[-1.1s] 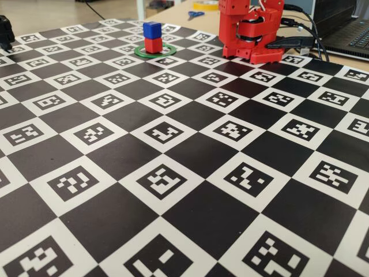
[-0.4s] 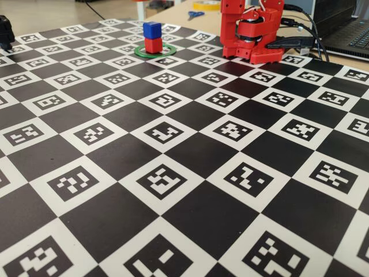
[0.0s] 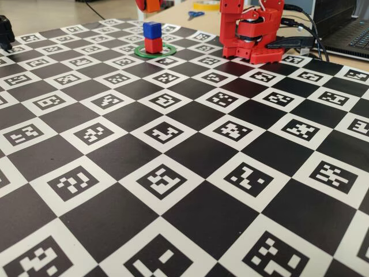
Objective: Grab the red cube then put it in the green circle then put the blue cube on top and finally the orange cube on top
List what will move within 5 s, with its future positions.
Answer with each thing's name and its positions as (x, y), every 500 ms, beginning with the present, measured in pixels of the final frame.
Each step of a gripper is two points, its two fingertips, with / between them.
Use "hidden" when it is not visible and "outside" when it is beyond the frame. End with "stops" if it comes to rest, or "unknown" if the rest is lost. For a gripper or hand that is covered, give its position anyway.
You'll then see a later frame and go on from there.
orange cube: (151, 4) (152, 8) (152, 11) (152, 13) stops
red gripper: (142, 10)/(159, 6) (143, 15)/(160, 10) (144, 18)/(160, 14) (144, 20)/(161, 15) (145, 21)/(161, 16) (136, 19)/(161, 17) outside outside outside outside outside

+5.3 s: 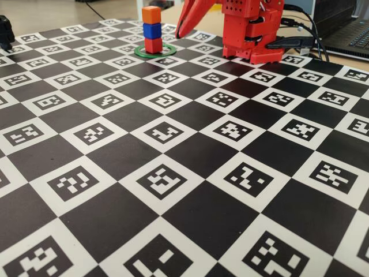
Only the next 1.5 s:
red gripper: (176, 36)/(179, 38) (185, 61)/(189, 62) (197, 68)/(201, 69) (196, 68)/(200, 69)

